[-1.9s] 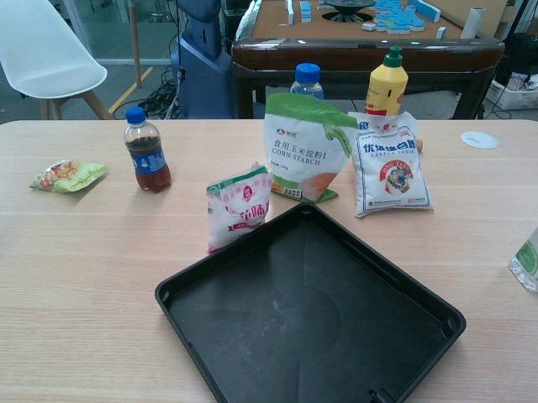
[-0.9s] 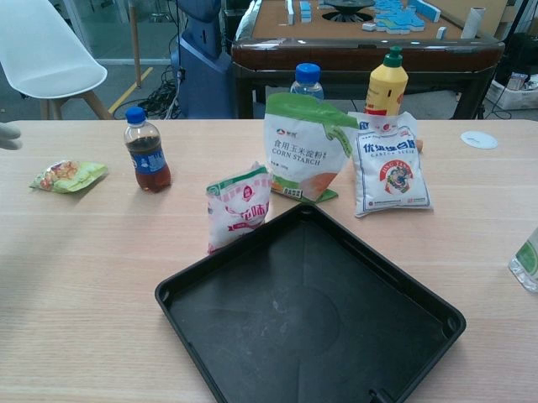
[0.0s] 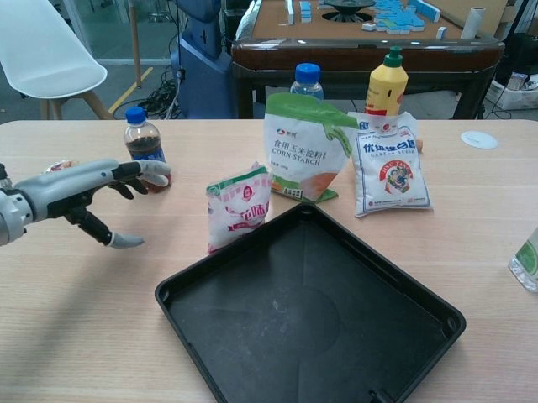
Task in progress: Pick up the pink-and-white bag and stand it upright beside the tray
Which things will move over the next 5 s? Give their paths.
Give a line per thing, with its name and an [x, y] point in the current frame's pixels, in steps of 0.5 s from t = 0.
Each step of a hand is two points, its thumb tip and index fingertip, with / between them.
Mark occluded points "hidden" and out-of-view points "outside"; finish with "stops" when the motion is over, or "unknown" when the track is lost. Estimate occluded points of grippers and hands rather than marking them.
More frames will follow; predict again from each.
pink-and-white bag: [238, 210] [238, 210] [238, 210] [238, 210] [238, 210] [228, 202] [212, 192] [203, 202] [194, 221] [185, 234] [171, 229]
five-fingered robot hand: [144, 241]/[171, 169] [191, 238]/[211, 172] [221, 236]/[238, 173] [241, 235]/[253, 177] [254, 231]/[259, 182] [249, 217]/[248, 178] [229, 209]/[238, 169] [214, 221]/[238, 185] [198, 220]/[227, 201] [187, 227]/[225, 217] [177, 226]/[219, 219]

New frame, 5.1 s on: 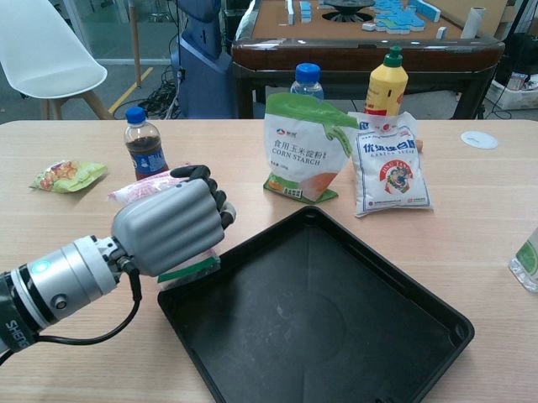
pink-and-white bag: [168, 228] [159, 233] [155, 234] [162, 234] [184, 237] [173, 215] [165, 214] [172, 221] [188, 222] [199, 230] [203, 235]
five-fingered robot hand: [175, 225]/[217, 219] [166, 232]/[209, 229] [162, 234]/[205, 232] [170, 232]/[214, 223] [190, 233]/[226, 215] [187, 223]/[211, 186] [187, 228]/[205, 189] [195, 234]/[216, 195] [205, 233]/[232, 183] [208, 237]/[237, 175] [209, 243]/[242, 178]

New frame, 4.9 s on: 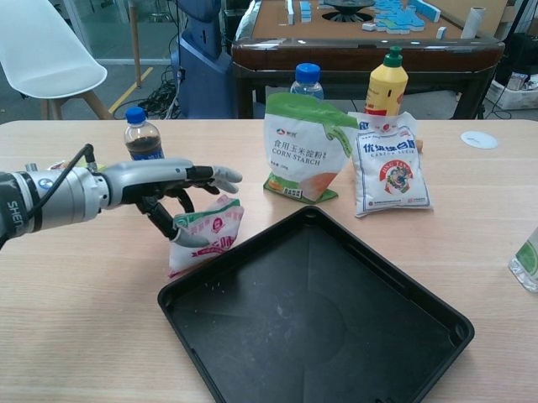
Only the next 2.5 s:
five-fingered robot hand: [209, 243]/[242, 178] [208, 243]/[244, 176] [207, 246]/[245, 173] [182, 201]/[219, 125] [135, 154]/[169, 74] outside

